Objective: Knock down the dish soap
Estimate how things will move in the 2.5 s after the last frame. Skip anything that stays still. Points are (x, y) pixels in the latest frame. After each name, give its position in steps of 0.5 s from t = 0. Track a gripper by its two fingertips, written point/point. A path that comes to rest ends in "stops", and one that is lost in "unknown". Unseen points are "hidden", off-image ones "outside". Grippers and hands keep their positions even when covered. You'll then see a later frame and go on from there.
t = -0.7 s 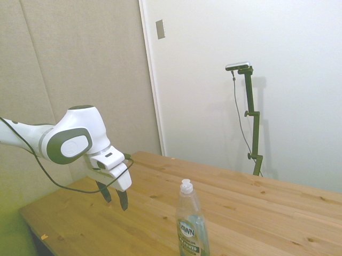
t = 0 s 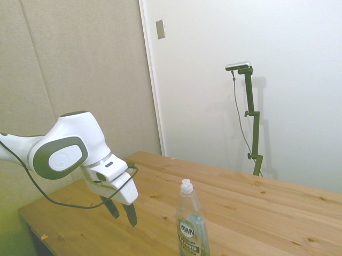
clear Dawn dish soap bottle: (192, 228) (192, 228) (192, 228) (195, 226) (207, 221) (228, 222)
gripper: (132, 220)/(116, 213) (156, 236)/(140, 224) (173, 234)/(158, 223) (182, 226)/(173, 221) (193, 204)/(191, 204) (220, 202)/(220, 202)

